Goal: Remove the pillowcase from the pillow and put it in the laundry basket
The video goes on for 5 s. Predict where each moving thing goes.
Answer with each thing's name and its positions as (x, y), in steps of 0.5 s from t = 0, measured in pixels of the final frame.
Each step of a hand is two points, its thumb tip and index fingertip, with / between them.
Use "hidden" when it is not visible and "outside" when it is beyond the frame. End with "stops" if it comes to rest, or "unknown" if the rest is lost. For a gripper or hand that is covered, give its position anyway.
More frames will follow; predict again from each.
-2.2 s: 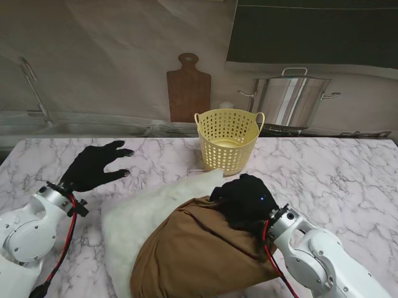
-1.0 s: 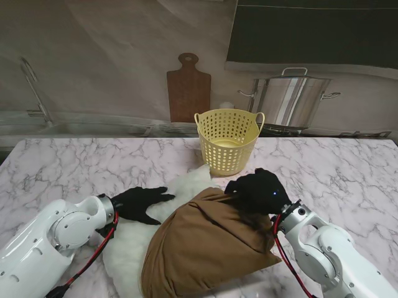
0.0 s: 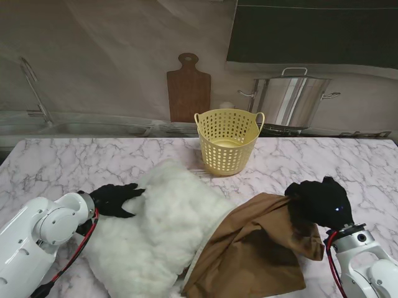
brown pillowcase: (252, 248) (254, 239) (236, 247) (227, 255) (229, 256) (230, 256) (231, 256) (232, 256) (236, 255) (253, 227) (264, 181)
white pillow: (157, 232) (134, 221) (142, 219) (145, 219) stops
left robot hand: (134, 215)/(145, 190) (110, 196)/(114, 174) (122, 184)/(123, 163) (130, 179)/(131, 160) (132, 179)/(133, 160) (133, 179)/(134, 159) (135, 179)/(135, 160) (136, 180)/(136, 161) (136, 181)/(136, 161) (136, 179)/(137, 161) (140, 178)/(141, 162)
right robot hand: (292, 203)/(286, 192) (285, 190)/(280, 181) (248, 208)/(239, 200) (238, 249)/(234, 233) (254, 266)/(251, 232) (230, 259)/(224, 215) (225, 261)/(214, 217) (231, 257)/(219, 230) (237, 250)/(227, 235) (255, 215)/(246, 200) (261, 171)/(254, 159)

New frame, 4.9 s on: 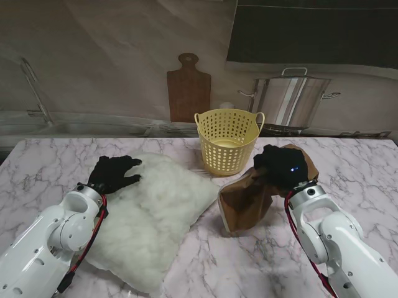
brown pillowcase: (264, 188) (260, 144) (252, 107) (231, 101) (221, 107) (225, 117) (230, 125) (231, 129) (229, 130) (228, 132) (229, 134)
right robot hand: (262, 178)/(255, 166) (256, 134)/(248, 123) (247, 97)/(239, 85) (229, 87)/(221, 75) (221, 93)/(213, 81) (230, 109)/(222, 96) (234, 121)/(227, 110) (232, 129)/(225, 118) (227, 132)/(221, 121) (222, 136)/(217, 125) (217, 136)/(210, 112)

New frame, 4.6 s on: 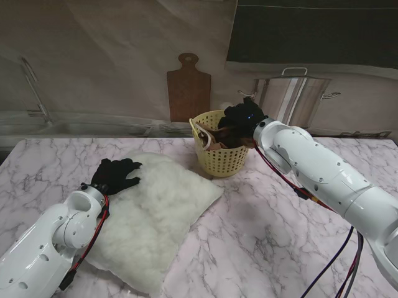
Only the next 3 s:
brown pillowcase: (228, 133) (230, 134) (232, 134) (235, 134) stops
white pillow: (146, 219) (146, 219) (146, 219) (146, 219) (151, 218) (156, 218) (157, 219)
left robot hand: (139, 180)/(141, 165) (139, 180)/(141, 164) (139, 179)/(142, 163) (144, 167)/(142, 150) (153, 153)/(150, 134) (167, 163)/(166, 147) (168, 166)/(167, 153)
right robot hand: (223, 137)/(218, 127) (216, 135)/(208, 109) (211, 143)/(197, 107) (205, 135)/(194, 94) (223, 148)/(224, 108) (235, 175)/(242, 145) (238, 181)/(246, 155)

